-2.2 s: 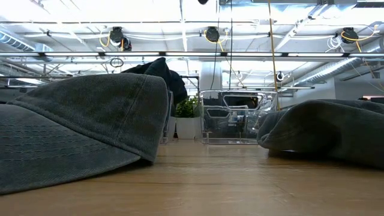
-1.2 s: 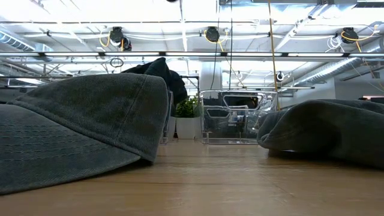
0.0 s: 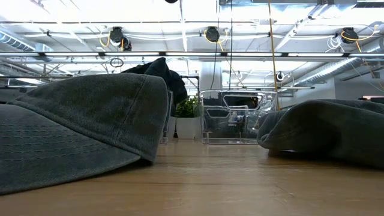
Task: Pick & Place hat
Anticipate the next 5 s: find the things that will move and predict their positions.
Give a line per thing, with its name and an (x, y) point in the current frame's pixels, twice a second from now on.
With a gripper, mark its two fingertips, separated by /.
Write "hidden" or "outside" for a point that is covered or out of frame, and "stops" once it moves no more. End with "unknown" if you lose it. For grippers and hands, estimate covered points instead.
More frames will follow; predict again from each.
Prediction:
navy baseball cap: (172, 1) (148, 1) (124, 1) (106, 11) (91, 23) (82, 34) (103, 35) (123, 38) (136, 48) (140, 69) (138, 80)
robot's left gripper: outside outside outside outside outside outside outside outside (131, 14)/(130, 14) (138, 53)/(137, 52) (138, 72)/(137, 71)

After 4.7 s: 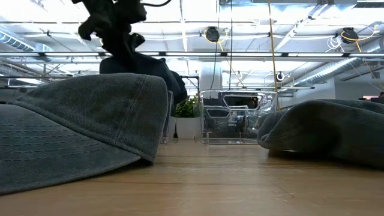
robot's left gripper: (137, 68)/(136, 68) (137, 74)/(136, 70) (131, 61)/(131, 44) (123, 38)/(121, 18) (117, 31)/(115, 4) outside outside (56, 2)/outside (60, 16)/(76, 16) (57, 39)/(75, 43) (55, 66)/(76, 69)

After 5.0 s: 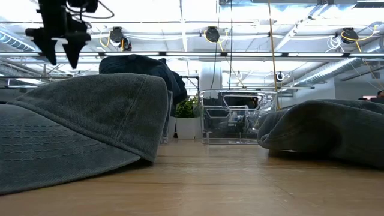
gray baseball cap: hidden hidden hidden hidden hidden hidden (78, 68) (92, 25) (98, 17) (104, 9) (110, 2)
robot's left gripper: (55, 66)/(76, 69) (47, 93)/(69, 99) (49, 109)/(69, 115) (48, 118)/(73, 122) (51, 124)/(63, 126) (60, 115)/(60, 115) (69, 68)/(69, 68) (80, 25)/(80, 25) (83, 8)/(83, 8) outside outside

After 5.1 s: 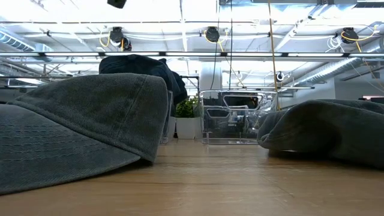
gray baseball cap: (117, 2) (146, 2) (159, 2) (163, 3) (166, 4) (169, 5) (185, 6) (198, 3) (205, 2) hidden hidden

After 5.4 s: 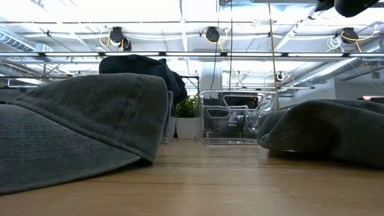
gray baseball cap: hidden (214, 1) (214, 1) (214, 1) (214, 1) (180, 3) (140, 5) (141, 11) (158, 16) (166, 9) (173, 7)

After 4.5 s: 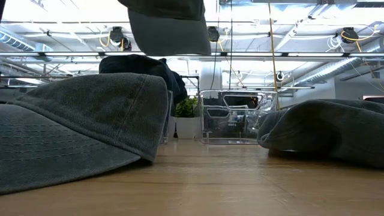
gray baseball cap: (166, 9) (173, 7) (179, 4) (199, 4) (239, 6) (248, 14) (244, 24) (231, 38) (222, 61) (218, 90) (217, 102)
robot's right gripper: outside outside outside outside outside outside outside outside (218, 30)/(218, 30) (206, 61)/(206, 61) (210, 78)/(210, 78)

